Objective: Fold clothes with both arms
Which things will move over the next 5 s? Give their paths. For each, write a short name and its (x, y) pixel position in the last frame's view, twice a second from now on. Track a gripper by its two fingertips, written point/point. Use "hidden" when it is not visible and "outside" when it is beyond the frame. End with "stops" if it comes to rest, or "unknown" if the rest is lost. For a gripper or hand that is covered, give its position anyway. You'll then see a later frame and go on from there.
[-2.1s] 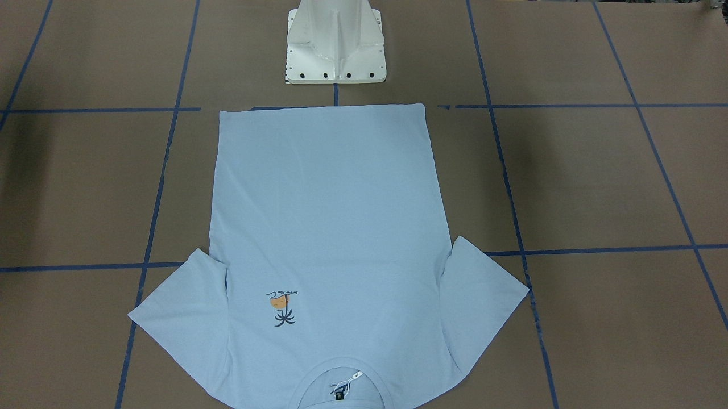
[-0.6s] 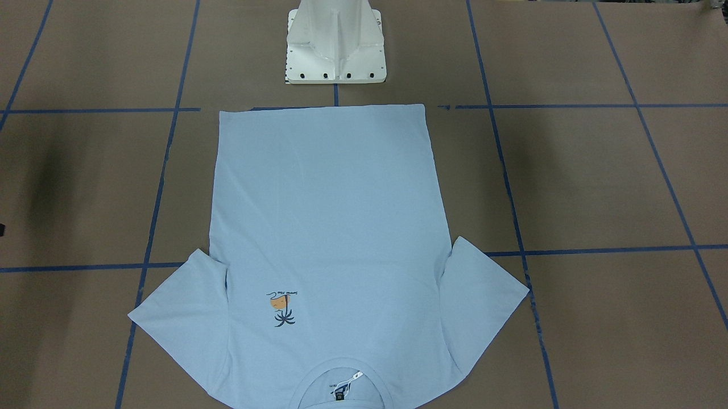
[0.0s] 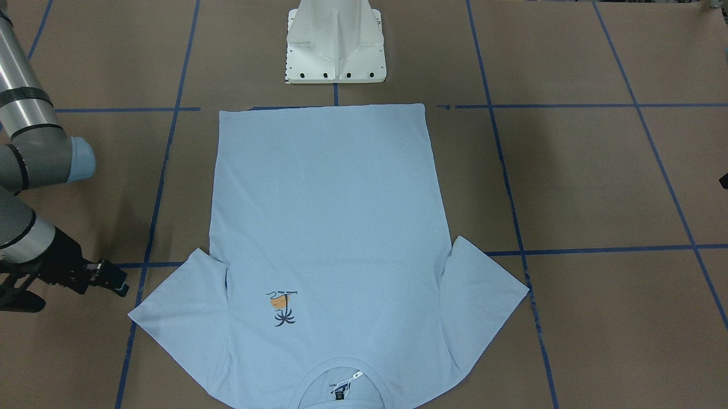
robot's left gripper: outside/(725, 187) outside/(719, 187) outside/(719, 187) outside/(719, 187) outside/(719, 187) outside/(718, 186) outside/(709, 185) (682, 235)/(639, 217) (593, 270)/(556, 260) (550, 284)/(518, 279) (535, 289)/(507, 286)
robot's right gripper: (122, 290)/(82, 289) (143, 312)/(114, 306) (148, 315)/(120, 309) (141, 316)/(133, 315) (185, 315)/(184, 315) (251, 315)/(251, 314) (271, 325)/(259, 323) (276, 325)/(235, 318) (213, 311)/(173, 307) (150, 289)/(111, 288) (135, 284)/(97, 282)

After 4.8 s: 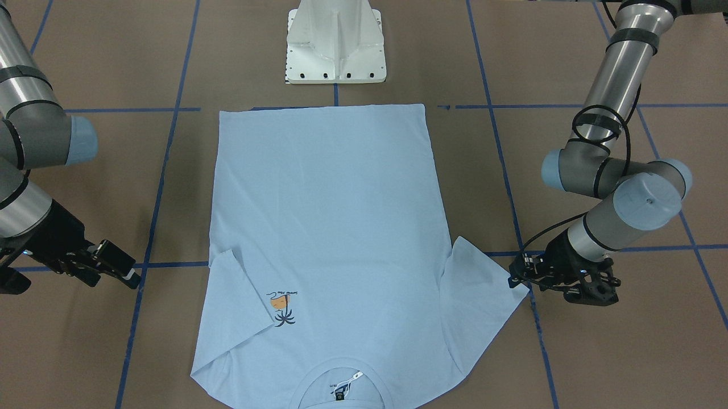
robot's left gripper: (539, 288)/(510, 285) (532, 289)/(504, 285) (528, 290)/(506, 287) (509, 291)/(508, 291) (464, 294)/(463, 294) (410, 297)/(409, 297) (391, 286)/(371, 284) (377, 235)/(346, 229) (377, 184)/(350, 178) (382, 175)/(355, 169) (386, 172)/(358, 166)
robot's right gripper: (137, 285)/(99, 283) (133, 284)/(95, 282) (130, 286)/(92, 283) (128, 290)/(89, 287) (127, 291)/(89, 287) (133, 289)/(95, 286) (152, 285)/(114, 283) (215, 227)/(184, 222) (232, 137)/(205, 132) (231, 115)/(206, 109) (225, 114)/(216, 111)

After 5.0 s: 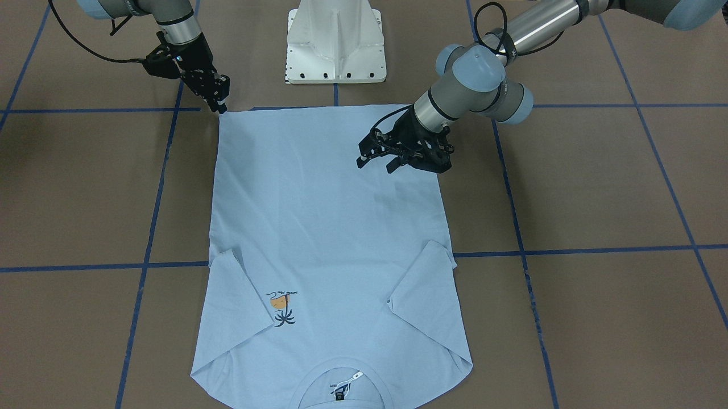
robot's left gripper: (385, 172)/(358, 166) (388, 172)/(360, 166) (389, 172)/(361, 167) (389, 172)/(362, 167) (389, 173)/(362, 167) (393, 172)/(365, 167) (397, 143)/(369, 142) (405, 100)/(377, 105) (419, 93)/(398, 101) (422, 96)/(404, 103) (424, 100)/(407, 106)
robot's right gripper: (226, 114)/(216, 111) (224, 115)/(215, 112) (225, 116)/(213, 113) (225, 116)/(214, 113) (225, 115)/(216, 113) (223, 114)/(223, 114) (231, 113)/(231, 113) stops

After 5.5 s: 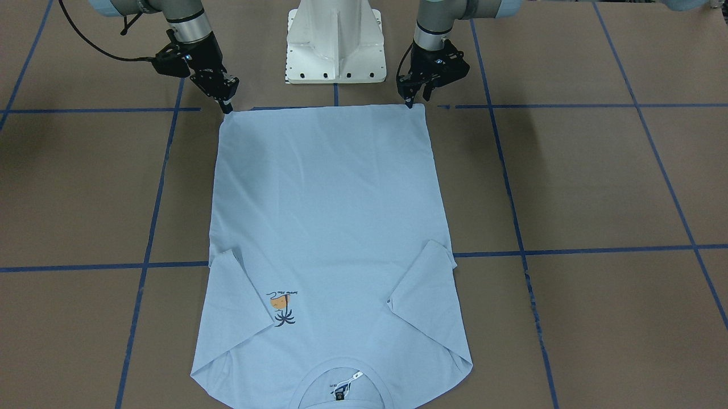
light blue T-shirt: (331, 262) (331, 262) (331, 262) (331, 262) (331, 262) (331, 265) (331, 267) (331, 270) (331, 281) (331, 289) (330, 292)
robot's left gripper: (424, 103)/(409, 109) (425, 104)/(410, 110) (423, 105)/(411, 110) (416, 108)/(416, 108) (412, 98)/(412, 98) (413, 74)/(413, 74) (412, 79)/(411, 79) (417, 147)/(417, 147) (449, 228)/(448, 228) (459, 274)/(458, 274) (463, 294)/(462, 294)
robot's right gripper: (229, 114)/(229, 114) (229, 114)/(229, 114) (229, 114)/(229, 114) (229, 114)/(229, 114) (229, 111)/(229, 111) (222, 79)/(222, 79) (222, 86)/(222, 86) (219, 177)/(219, 177) (189, 267)/(189, 267) (186, 312)/(186, 312) (189, 319)/(189, 319)

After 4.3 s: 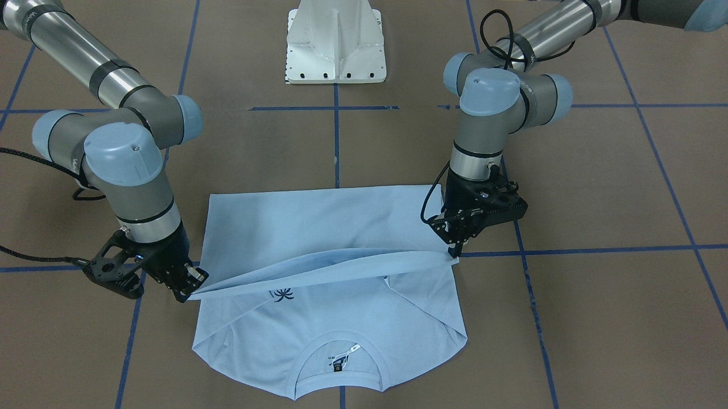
robot's left gripper: (454, 257)/(454, 257) (463, 286)/(462, 286) (463, 305)/(463, 306) (463, 322)/(461, 322) (472, 325)/(459, 328) (468, 322)/(451, 325) (468, 318)/(452, 321) stops
robot's right gripper: (184, 298)/(184, 298) (189, 318)/(189, 318) (189, 319)/(189, 319) (189, 323)/(189, 323) (202, 321)/(185, 314) (216, 253)/(192, 243) (231, 229)/(212, 214) (234, 224)/(215, 210) (226, 223)/(207, 209) (220, 220)/(205, 209) (217, 214)/(217, 214)

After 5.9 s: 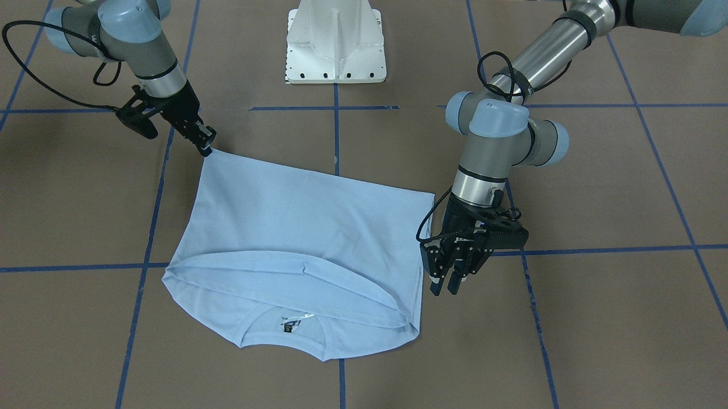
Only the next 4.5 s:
light blue T-shirt: (303, 256) (285, 209) (268, 166) (268, 166) (268, 166) (268, 166) (268, 166) (268, 166) (268, 166) (291, 180)
robot's left gripper: (450, 294)/(434, 295) (409, 231)/(394, 230) (393, 192)/(380, 189) (396, 168)/(379, 170) (400, 160)/(384, 165) (397, 154)/(381, 159) (390, 154)/(377, 157) (390, 156)/(379, 159) (391, 161)/(384, 163) (410, 192)/(410, 192)
robot's right gripper: (208, 157)/(208, 157) (228, 69)/(228, 69) (235, 76)/(220, 70) (249, 153)/(220, 140) (237, 185)/(206, 172) (239, 190)/(207, 176) stops

